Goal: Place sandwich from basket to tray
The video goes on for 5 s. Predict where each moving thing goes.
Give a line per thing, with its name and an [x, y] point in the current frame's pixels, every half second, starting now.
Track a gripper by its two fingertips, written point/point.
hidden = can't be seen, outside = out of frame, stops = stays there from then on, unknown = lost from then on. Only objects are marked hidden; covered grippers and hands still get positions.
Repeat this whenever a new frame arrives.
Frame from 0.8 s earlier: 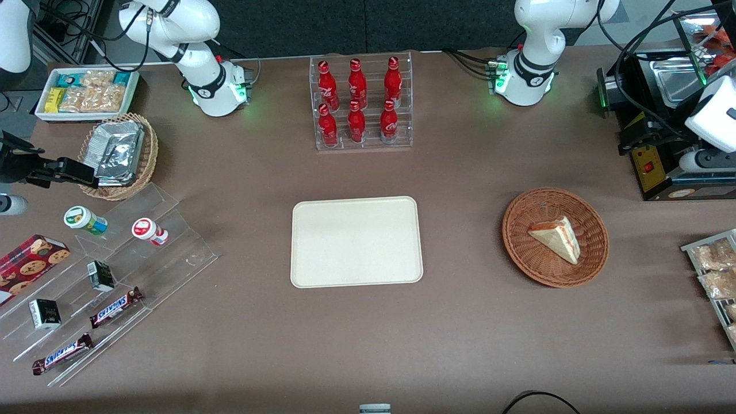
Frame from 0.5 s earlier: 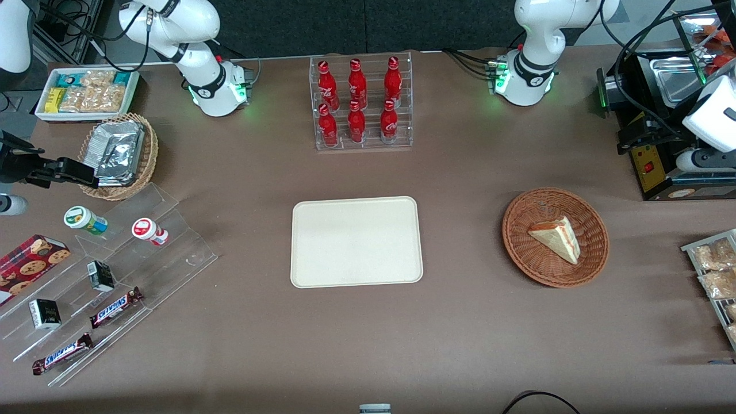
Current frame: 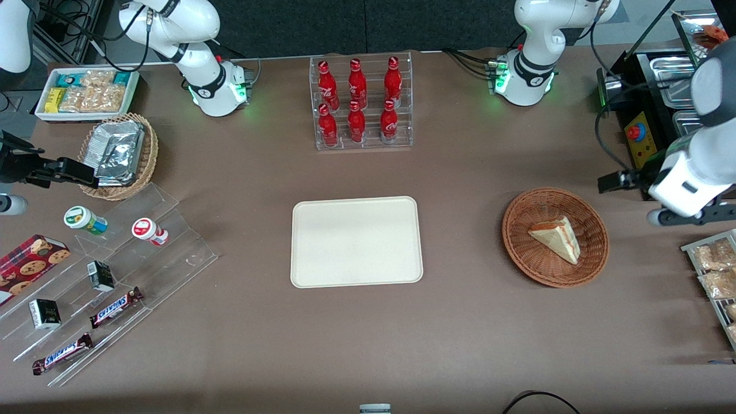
triangular sandwich: [557, 238] [557, 238] [557, 238] [557, 238] [557, 239] [557, 240] [557, 241] [563, 233] [531, 222] [475, 227] [414, 238]
gripper: [603, 188]/[645, 183] [582, 222]/[612, 202] [574, 228]/[596, 203] [573, 239]/[589, 212] [563, 245]/[574, 217] [557, 244]/[568, 218] [552, 242]/[561, 221] [560, 229]/[565, 221] [539, 210]/[544, 206] [464, 201]/[469, 198] [403, 210]/[409, 208]

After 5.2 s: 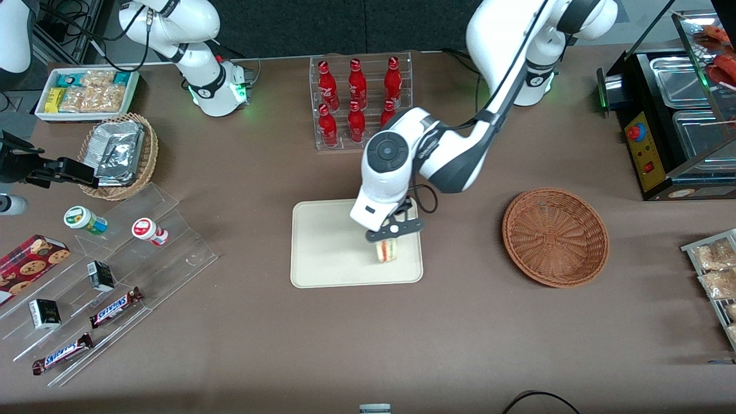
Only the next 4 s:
triangular sandwich: [386, 243] [376, 247] [370, 247] stops
gripper: [383, 220]/[388, 219] [371, 228]/[376, 227] [368, 230]/[372, 229] [361, 229]/[375, 227] [368, 226]/[402, 218] [459, 211]/[497, 193] [579, 156]/[625, 143] [626, 118]/[671, 109] [630, 127]/[675, 122]

